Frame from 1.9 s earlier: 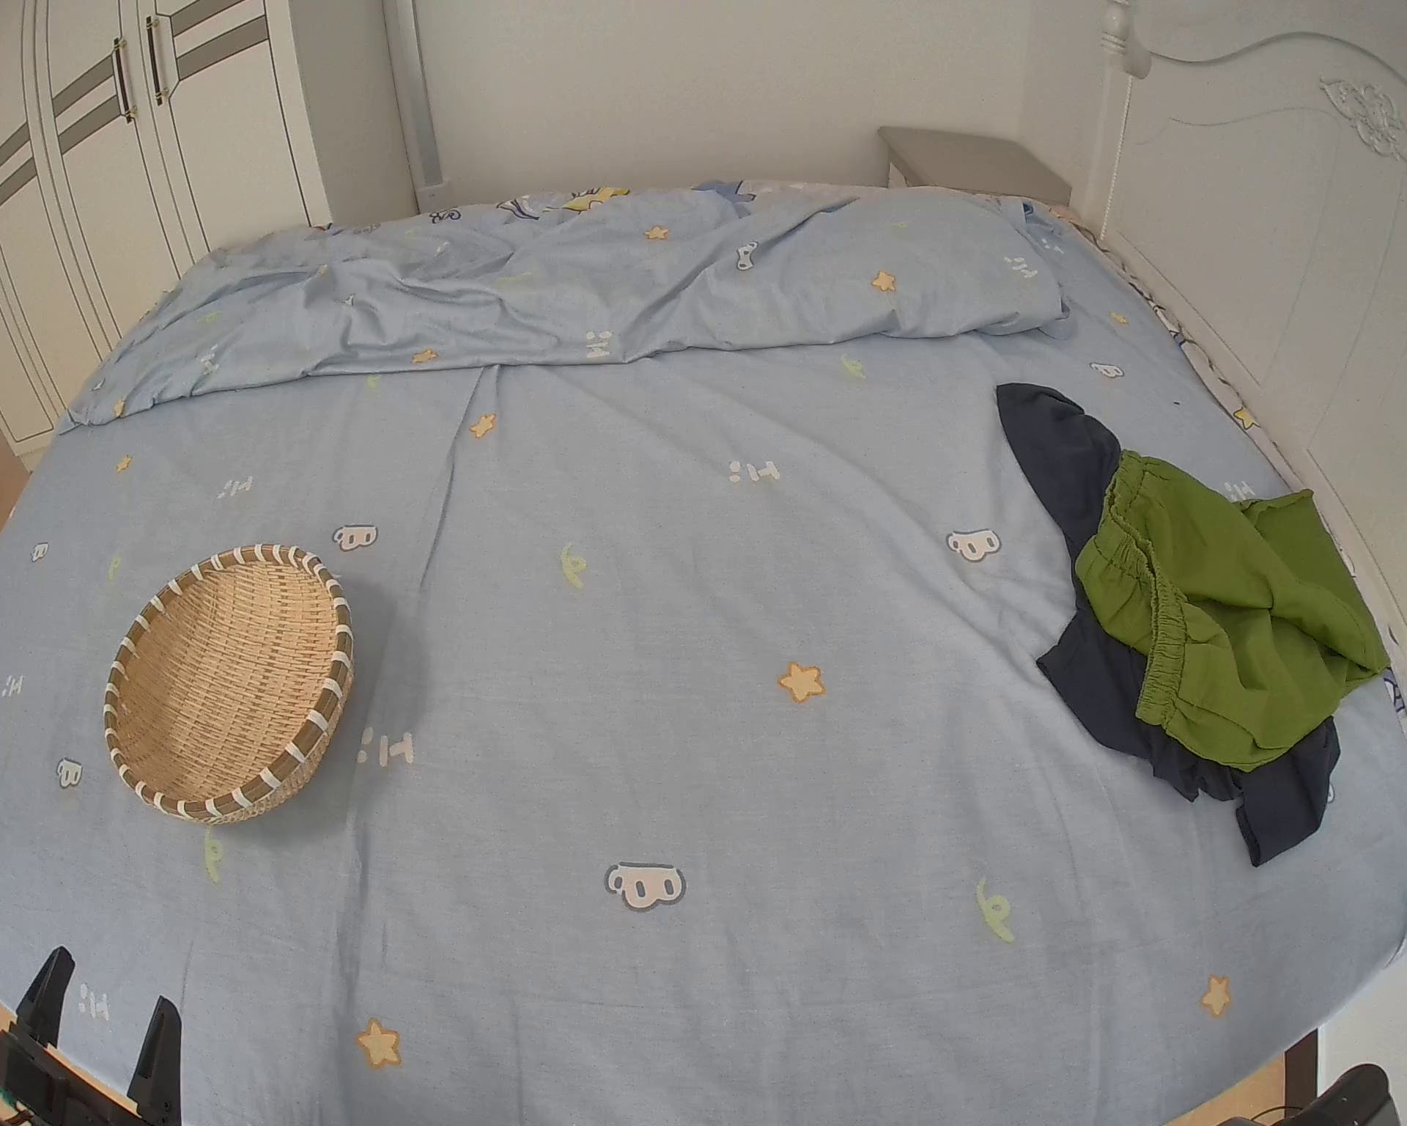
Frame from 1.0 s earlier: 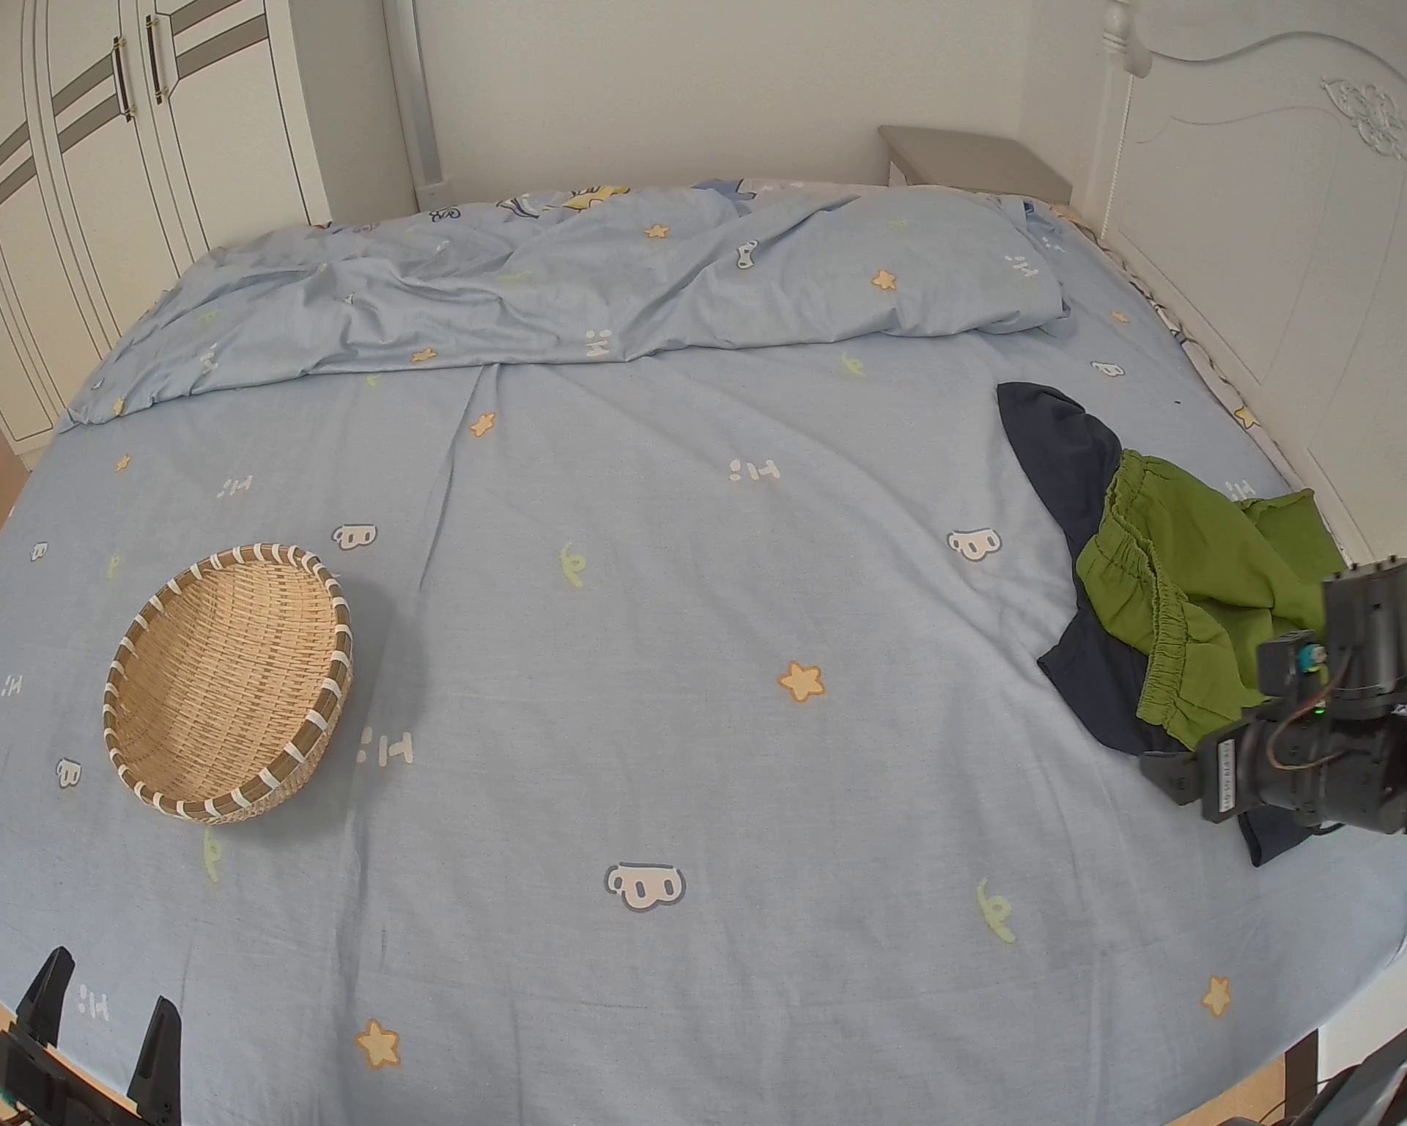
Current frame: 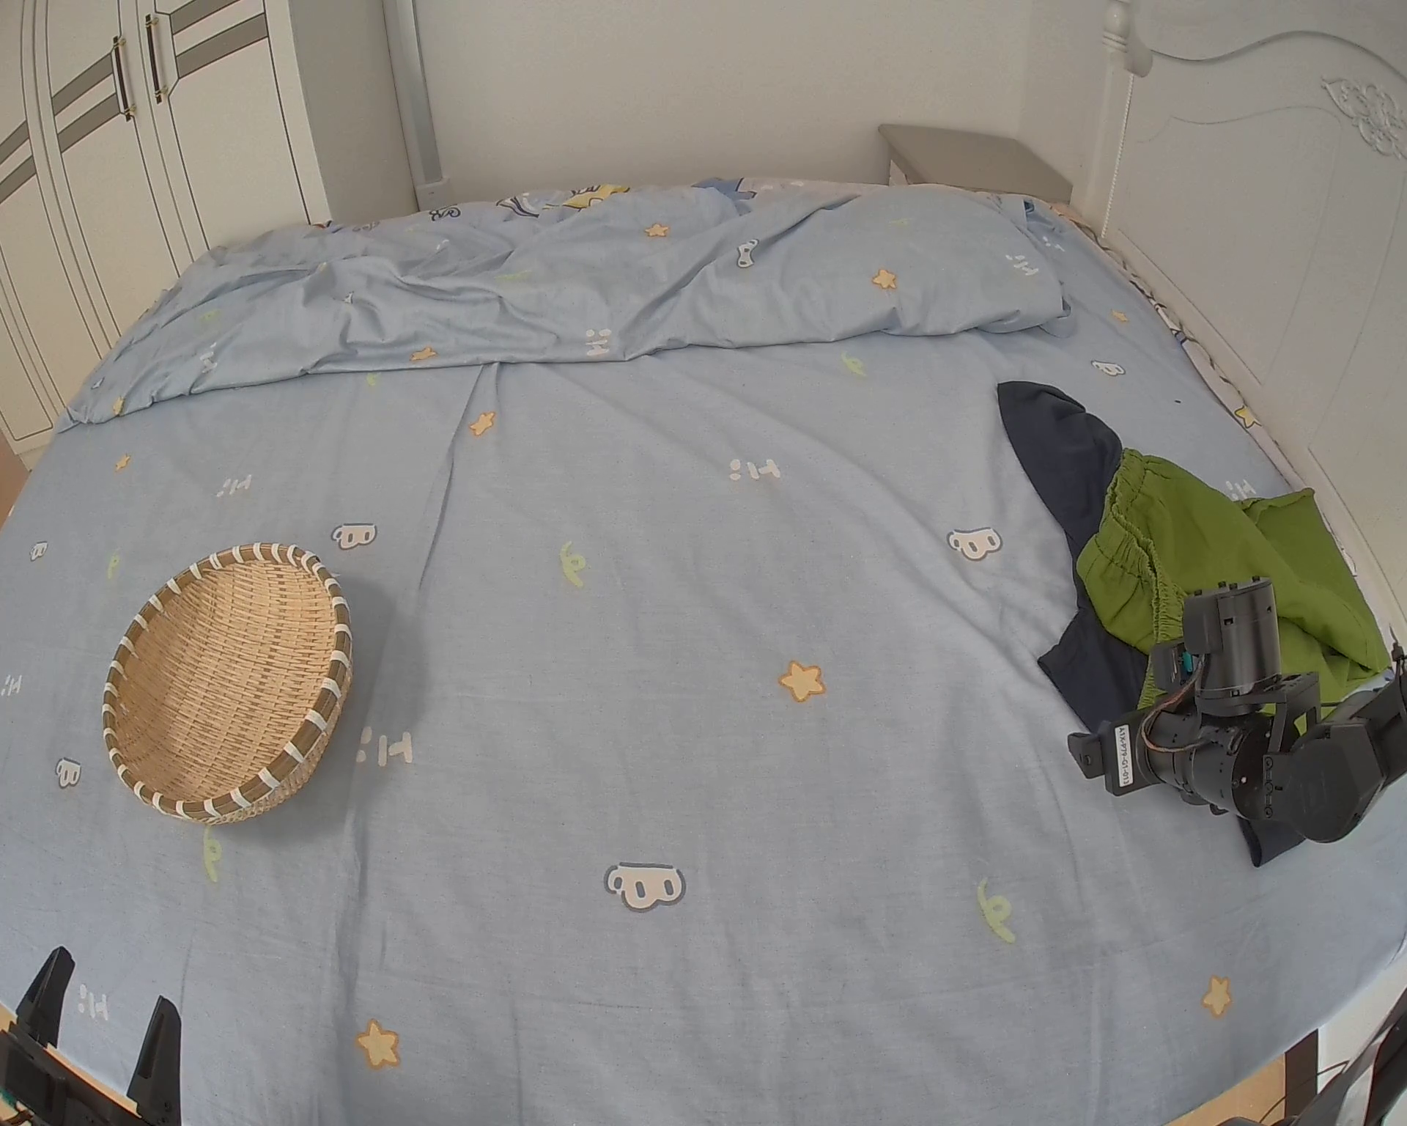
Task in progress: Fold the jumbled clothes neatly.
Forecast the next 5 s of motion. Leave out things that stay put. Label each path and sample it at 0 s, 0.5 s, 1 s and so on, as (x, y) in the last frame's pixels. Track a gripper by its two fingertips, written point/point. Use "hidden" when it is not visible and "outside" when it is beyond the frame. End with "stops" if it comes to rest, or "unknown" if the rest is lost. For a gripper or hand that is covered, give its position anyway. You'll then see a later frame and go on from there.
green drawstring shorts: (1227, 607) (1228, 606) (1230, 605) (1231, 605) (1231, 605) (1215, 596) (1118, 641) (1001, 700) (884, 759) (840, 877) (840, 877)
robot's right gripper: (1067, 740)/(1165, 705) (1096, 704)/(1192, 678) (1115, 693)/(1206, 674) (1155, 681)/(1179, 676) (1162, 676)/(1167, 675) (1138, 663)/(1144, 661) (1007, 599)/(1014, 598) (729, 495)/(740, 496) (501, 579)/(526, 580) (439, 663)/(654, 650) (953, 474)/(1051, 539)

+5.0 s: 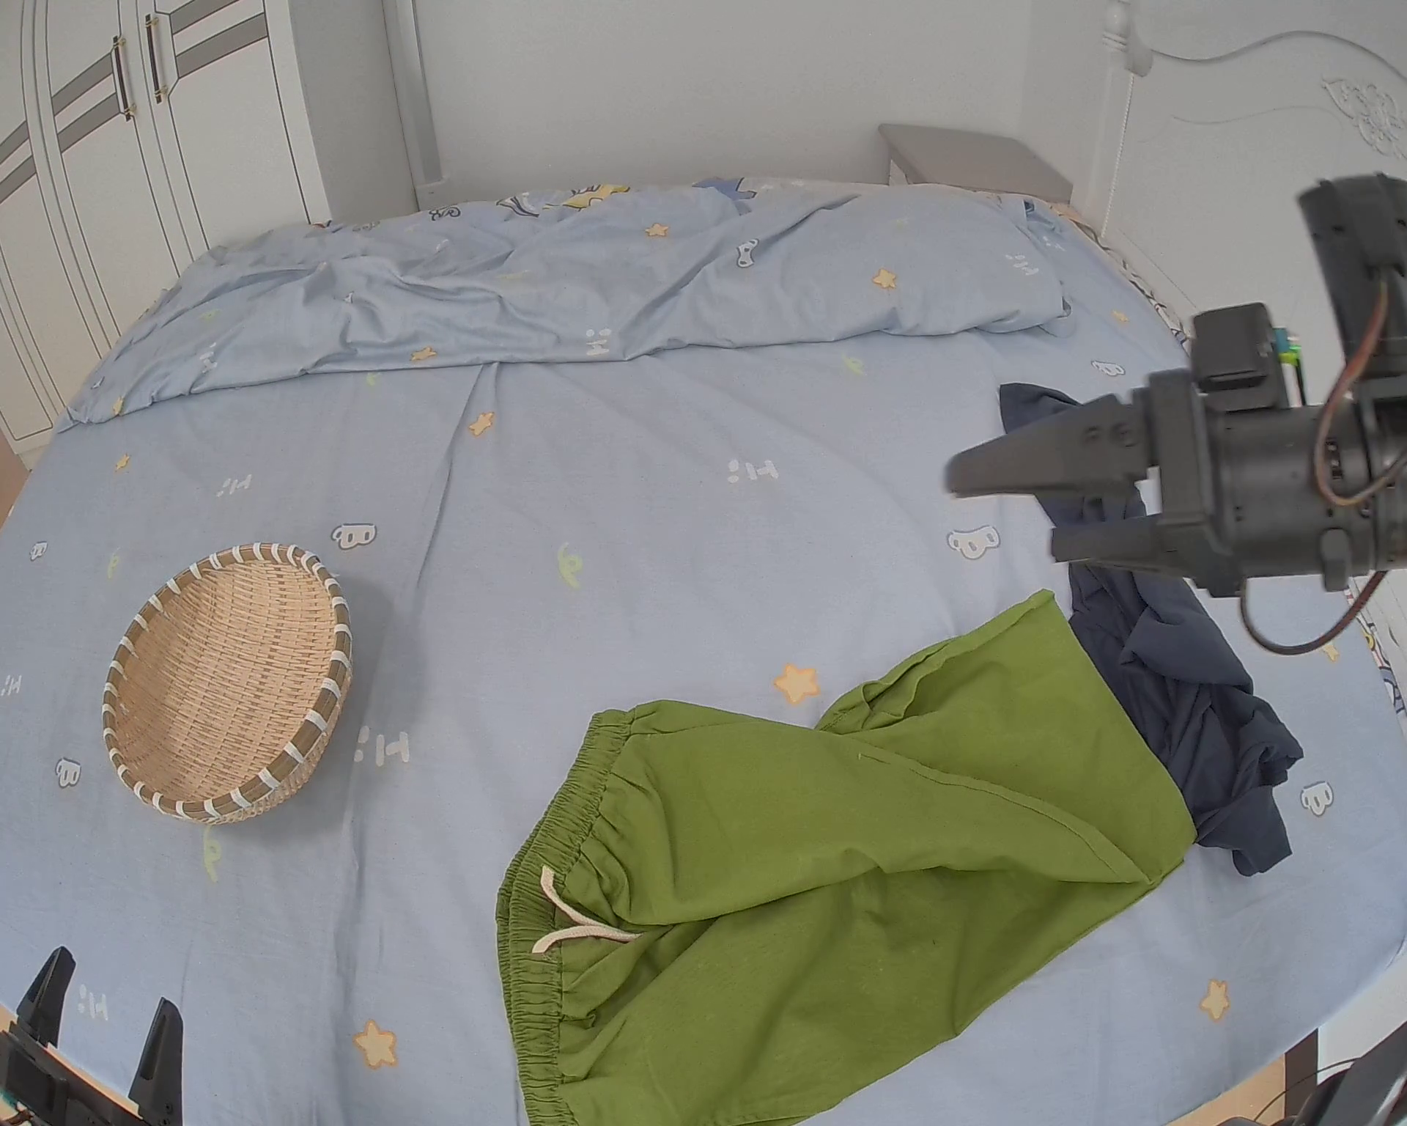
green drawstring shorts: (840, 877) (840, 877) (840, 877) (840, 877) (840, 877) (840, 877) (840, 877) (791, 868) (743, 864) (723, 864) (723, 864)
robot's left gripper: (63, 943)/(162, 998) (26, 898)/(88, 965) (261, 946)/(310, 990) (459, 1087)/(540, 1117) (506, 1082)/(588, 1102) (522, 1045)/(603, 1063) (552, 1032)/(571, 1036) (481, 956)/(489, 954) (376, 912)/(383, 908) (362, 898)/(372, 891) (324, 900)/(379, 861)
robot's right gripper: (953, 474)/(1051, 539) (1171, 527)/(1214, 590) (1167, 633)/(1212, 661) (1143, 693)/(1196, 702) (1136, 709)/(1190, 714) (1136, 707)/(1190, 713) (1135, 708)/(1190, 713) (1136, 712)/(1189, 716) (1129, 831)/(1185, 815) (1135, 853)/(1191, 828) (1148, 829)/(1203, 808)

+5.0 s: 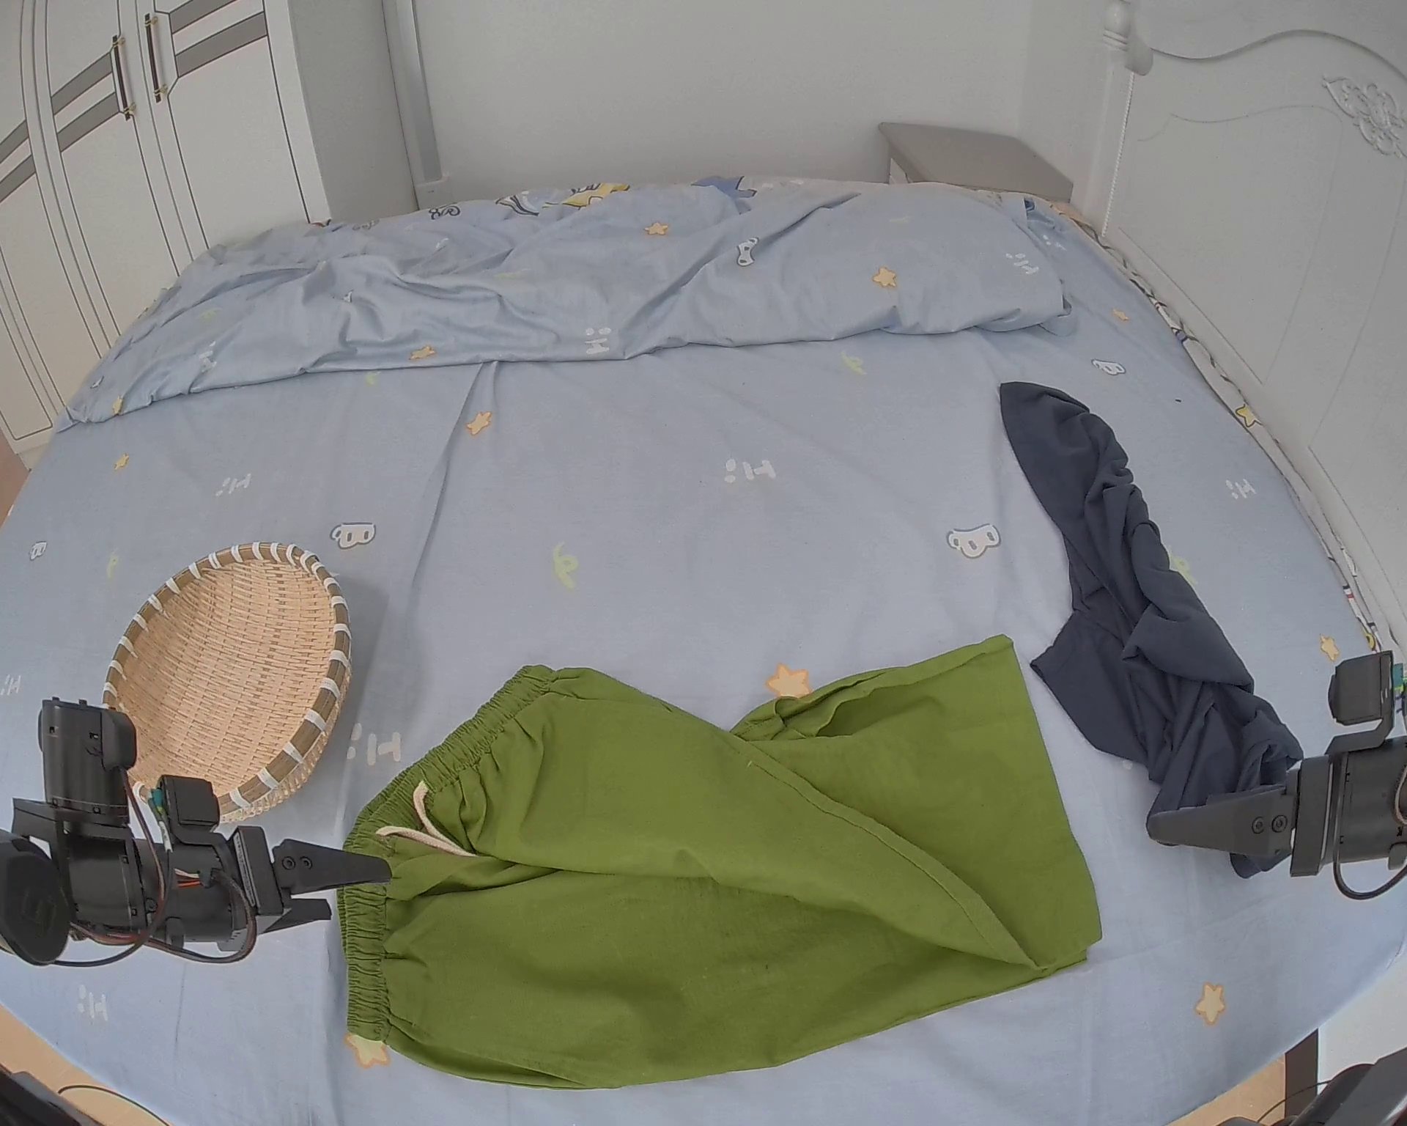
green drawstring shorts: (723, 864) (723, 864) (723, 864) (723, 864) (721, 863) (710, 856) (699, 849) stops
robot's left gripper: (324, 900)/(379, 861) (328, 649)/(388, 593) (432, 630)/(506, 587) (480, 685)/(555, 649) (506, 696)/(553, 674) (516, 676)/(523, 672) (448, 613)/(454, 609) (448, 611)/(454, 607) stops
robot's right gripper: (1148, 829)/(1203, 808) (1167, 698)/(1217, 690) (1152, 619)/(1205, 620) (1148, 623)/(1202, 624) (1144, 629)/(1199, 628) (1144, 630)/(1199, 628) (1143, 632)/(1198, 631) (1107, 741)/(1171, 736) (1071, 812)/(1139, 790) (1049, 801)/(1111, 786) (1036, 799)/(1097, 787)

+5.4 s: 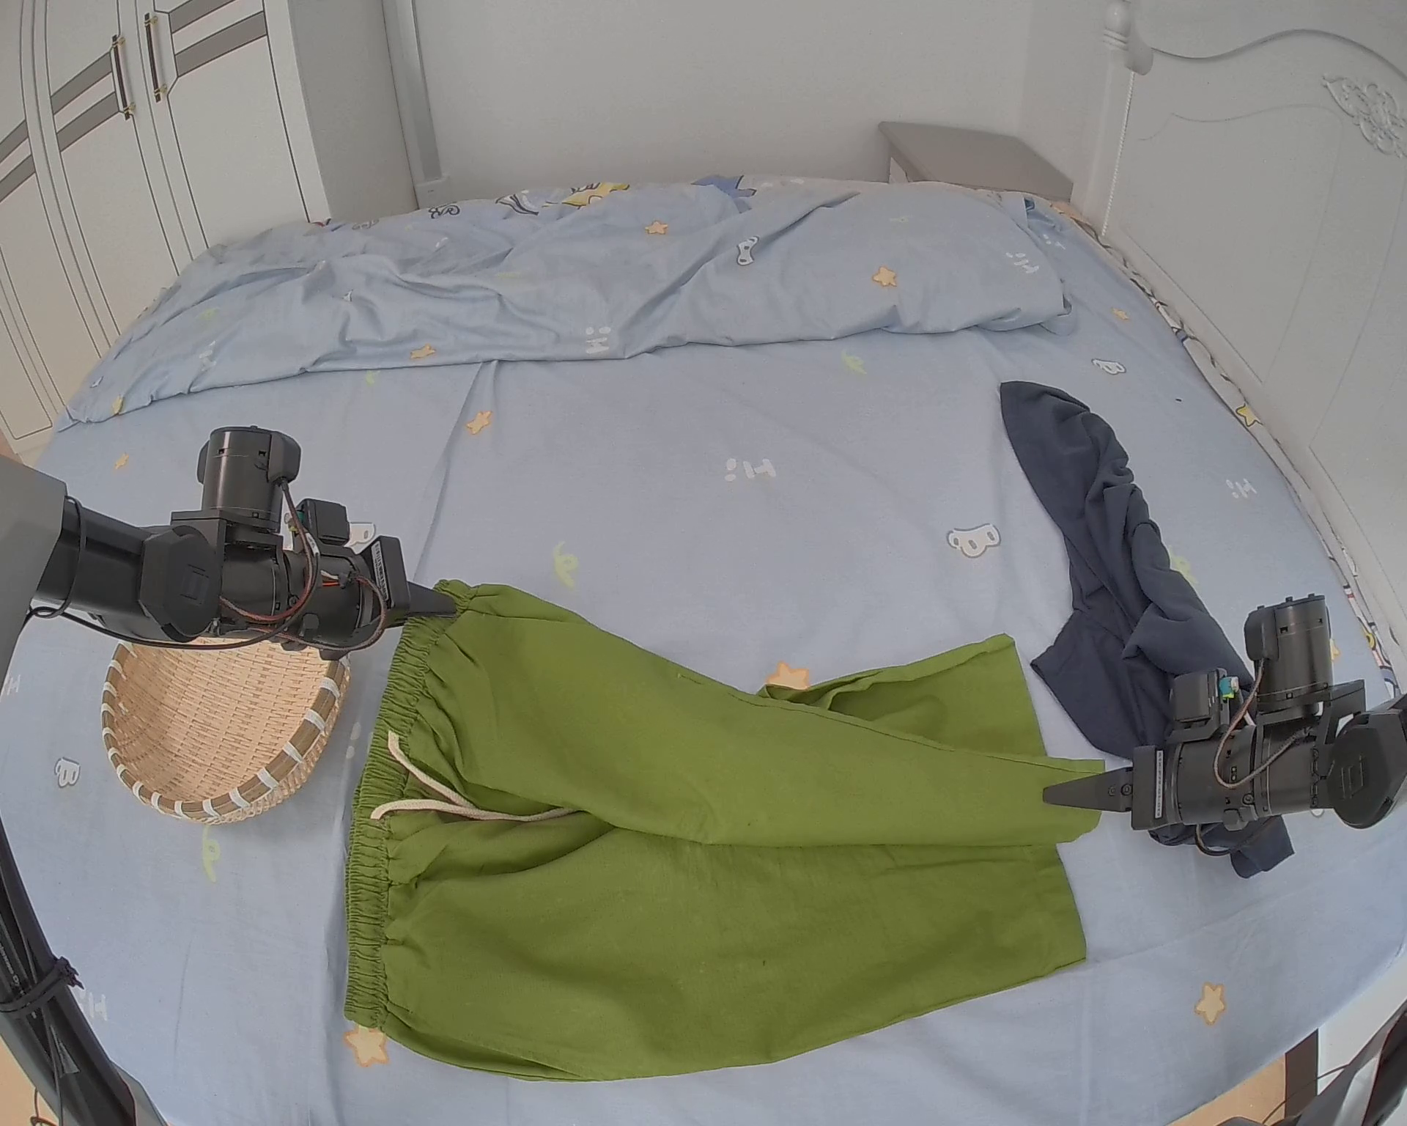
green drawstring shorts: (693, 844) (702, 814) (712, 783) (721, 752) (712, 732) (704, 715) (699, 707) (698, 734) (699, 752) stops
robot's left gripper: (437, 602)/(444, 598) (437, 603)/(443, 599) (426, 596)/(432, 592) (402, 557)/(408, 553) (386, 517)/(391, 513) (375, 513)/(380, 509) (361, 497)/(366, 492) (344, 505)/(390, 468) (366, 491)/(424, 435) (372, 607)/(428, 533) (340, 931)/(395, 876)
robot's right gripper: (1039, 795)/(1080, 788) (1062, 786)/(1066, 786) (1069, 602)/(1072, 603) (1039, 432)/(1043, 434) (1004, 410)/(1008, 412) (972, 376)/(976, 377) (955, 375)/(959, 376) (920, 381)/(985, 399) (945, 370)/(1012, 398) (1014, 522)/(1079, 559) (1061, 744)/(1115, 766)

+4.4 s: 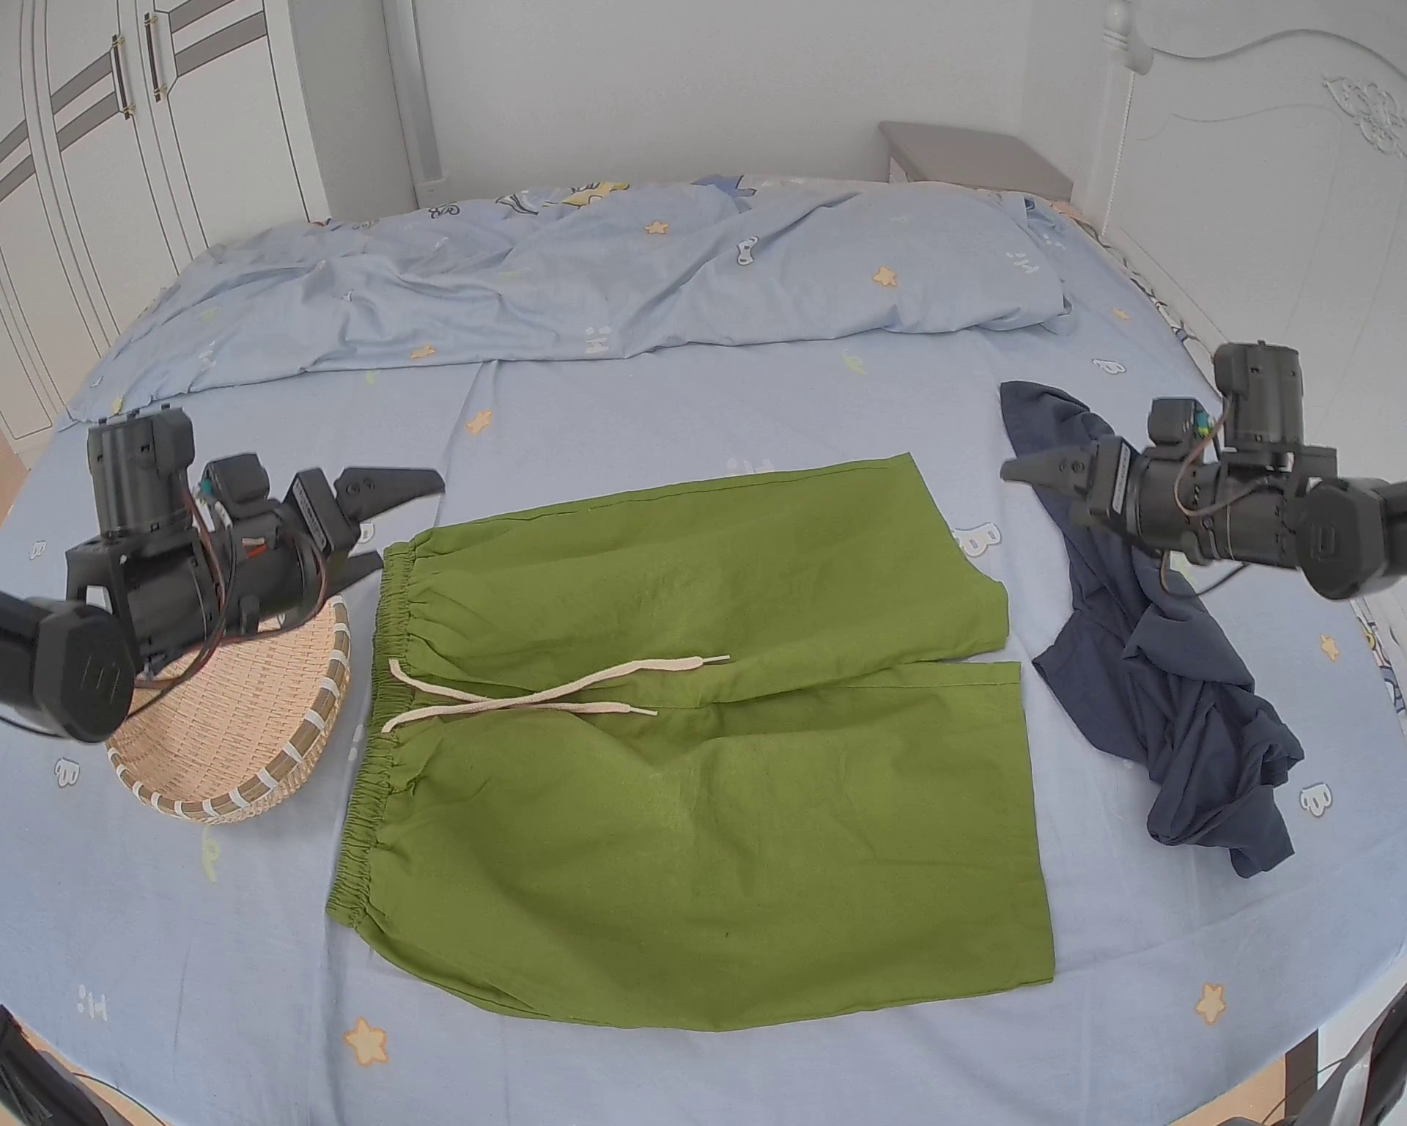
robot's left gripper: (373, 551)/(429, 477) (354, 902)/(412, 845) (311, 946)/(367, 897) (330, 921)/(384, 874) (336, 907)/(389, 862) (359, 887)/(364, 883) (353, 903)/(358, 899) stops
robot's right gripper: (999, 477)/(1066, 515) (1055, 716)/(1110, 742) (1073, 761)/(1124, 780) (1073, 769)/(1125, 787) (1073, 770)/(1124, 787) (1072, 774)/(1124, 791) (1052, 898)/(1110, 892) (997, 952)/(1054, 935) (975, 999)/(1029, 980) (968, 966)/(1015, 959) (1012, 964)/(1016, 964)

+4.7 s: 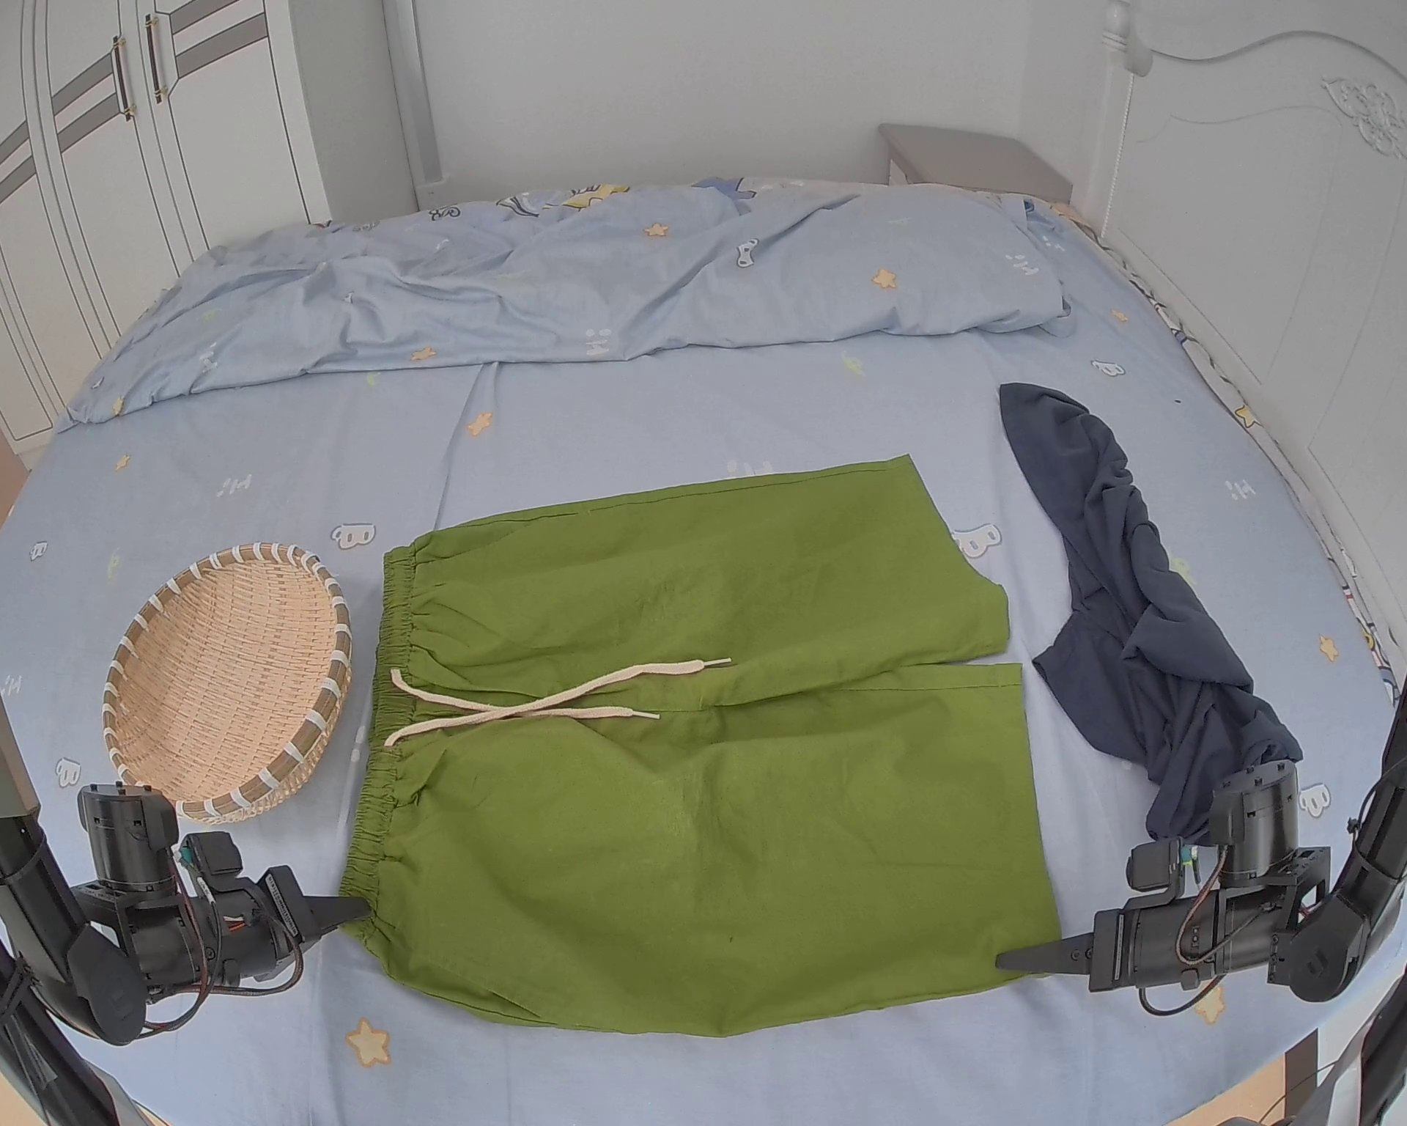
green drawstring shorts: (701, 754) (712, 787) (723, 820) (734, 853) (725, 815) (716, 777) (725, 735) (727, 706) (715, 698) (704, 696) (693, 702)
robot's left gripper: (353, 901)/(358, 897) (353, 918)/(358, 913) (352, 985)/(358, 980) (346, 1057)/(352, 1052) (335, 1091)/(342, 1088) (315, 957)/(320, 951) (319, 764)/(324, 755) (310, 735)/(315, 726) (307, 727)/(313, 717) (306, 711)/(311, 702) (310, 709)/(316, 700)
robot's right gripper: (991, 961)/(1005, 959) (1025, 971)/(1029, 971) (1057, 1026)/(1061, 1025) (1097, 1080)/(1100, 1079) (1122, 1087)/(1125, 1085) (1156, 854)/(1158, 855) (1071, 613)/(1075, 617) (1007, 505)/(1012, 510) (955, 468)/(960, 473) (935, 437)/(940, 441) (923, 496)/(928, 500)

